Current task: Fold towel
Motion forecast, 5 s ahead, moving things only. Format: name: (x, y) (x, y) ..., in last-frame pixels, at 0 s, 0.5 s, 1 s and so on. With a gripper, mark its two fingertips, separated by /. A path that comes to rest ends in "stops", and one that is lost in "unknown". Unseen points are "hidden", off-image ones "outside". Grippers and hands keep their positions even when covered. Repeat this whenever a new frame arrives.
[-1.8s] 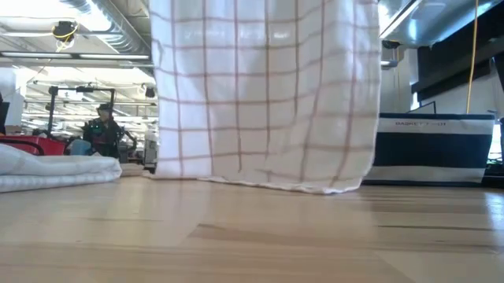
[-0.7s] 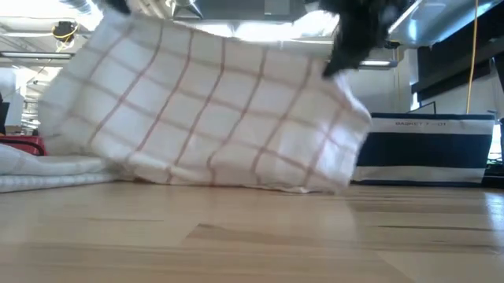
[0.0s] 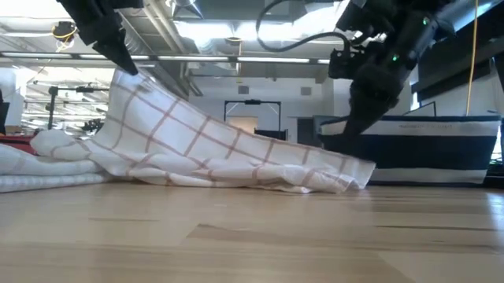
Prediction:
white checkered towel: (177, 146) (177, 146) (177, 146) (177, 146) (177, 146) (177, 146) (180, 150) (186, 153) (187, 153) (187, 153) (190, 145)
robot's right gripper: (340, 143)/(340, 144) (387, 136)/(385, 141) (368, 172)/(374, 173) (374, 178)/(381, 177) (359, 185)/(367, 184) (341, 172)/(348, 177) (335, 181)/(337, 190) (359, 154)/(356, 167) (382, 177)/(382, 184) (373, 192)/(372, 200) (378, 193)/(377, 193)

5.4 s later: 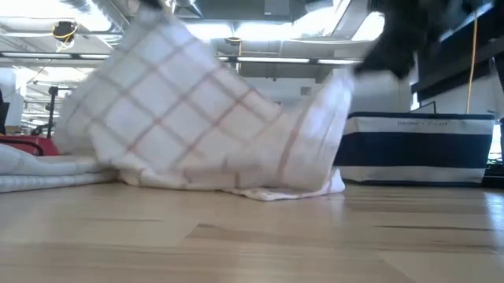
white checkered towel: (198, 122) (234, 97) (250, 82) (236, 79) (238, 76) (241, 75) (230, 77) (230, 79) (248, 59) (252, 112) (211, 119)
robot's left gripper: (160, 11)/(160, 11) outside outside outside outside outside outside outside outside outside outside
robot's right gripper: (356, 83)/(356, 84) outside outside outside outside outside outside outside outside outside outside

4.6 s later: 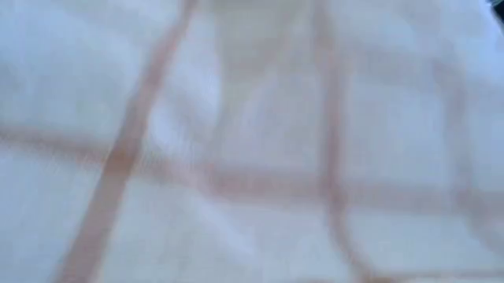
white checkered towel: (252, 126) (201, 118) (198, 120) (194, 121) (193, 123) (198, 125) (201, 128) (197, 138) (201, 145) (206, 149) (205, 153)
robot's left gripper: outside outside outside outside outside outside outside (123, 5)/(123, 5) (121, 25)/(121, 25) (85, 27)/(85, 27) (47, 33)/(47, 33)
robot's right gripper: outside outside (318, 21)/(319, 21) outside outside (342, 21)/(342, 21) (334, 32)/(334, 31) (312, 44)/(312, 44) (325, 51)/(325, 51) (352, 67)/(351, 67) (372, 70)/(372, 70)

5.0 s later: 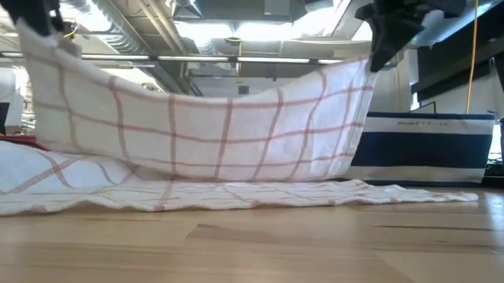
white checkered towel: (205, 153) (209, 169) (220, 171) (201, 163) (216, 166) (224, 173) (235, 180) (228, 194) (229, 195) (234, 197) (242, 206)
robot's left gripper: (47, 33)/(47, 33) (10, 79)/(10, 78) outside outside outside outside outside outside outside (85, 123)/(82, 114) (61, 146)/(59, 141)
robot's right gripper: (372, 70)/(372, 70) (407, 125)/(406, 125) (435, 158)/(433, 157) (443, 163)/(442, 162) (445, 163)/(444, 163) (466, 162)/(465, 162) outside outside (363, 105)/(356, 107) (467, 198)/(445, 196) outside

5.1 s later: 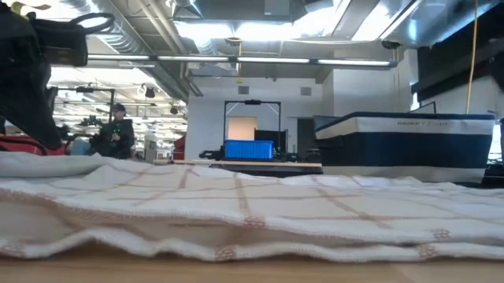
white checkered towel: (244, 209) (244, 210) (248, 214) (248, 214) (248, 222) (248, 222) (248, 222) (247, 222) (242, 222) stops
robot's left gripper: (58, 148)/(57, 143) (19, 180)/(19, 178) (40, 116)/(34, 105) (77, 171)/(68, 162) (22, 192)/(3, 183) (131, 134)/(118, 120) (83, 156)/(44, 147) (83, 191)/(47, 192) (69, 202)/(27, 209) (67, 203)/(25, 210) (66, 204)/(24, 211)
robot's right gripper: outside (470, 144)/(444, 143) outside/(502, 158) (455, 189)/(432, 183) (475, 201)/(445, 197) (435, 142)/(411, 145) (420, 141)/(400, 142) (420, 144)/(400, 143) (493, 154)/(456, 155) outside outside

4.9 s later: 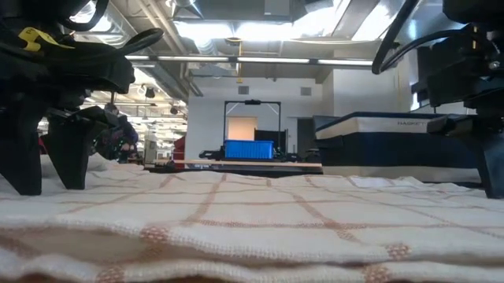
white checkered towel: (240, 222) (240, 222) (240, 222) (240, 222) (241, 222) (244, 220) (249, 213) (255, 192) (261, 150) (265, 113) (264, 96)
robot's left gripper: (66, 204)/(24, 211) (65, 204)/(24, 211) (66, 204)/(24, 211) (76, 179)/(35, 178) (66, 198)/(29, 205) (38, 207)/(15, 212) (26, 209)/(24, 210) (51, 184)/(50, 184) (78, 91)/(78, 91) (105, 42)/(105, 42) (82, 28)/(82, 28)
robot's right gripper: outside outside/(494, 169) outside/(475, 187) outside/(479, 203) outside/(477, 203) outside/(491, 208) outside (488, 194)/(486, 194) (440, 84)/(439, 84) (443, 62)/(442, 62) outside/(502, 15)

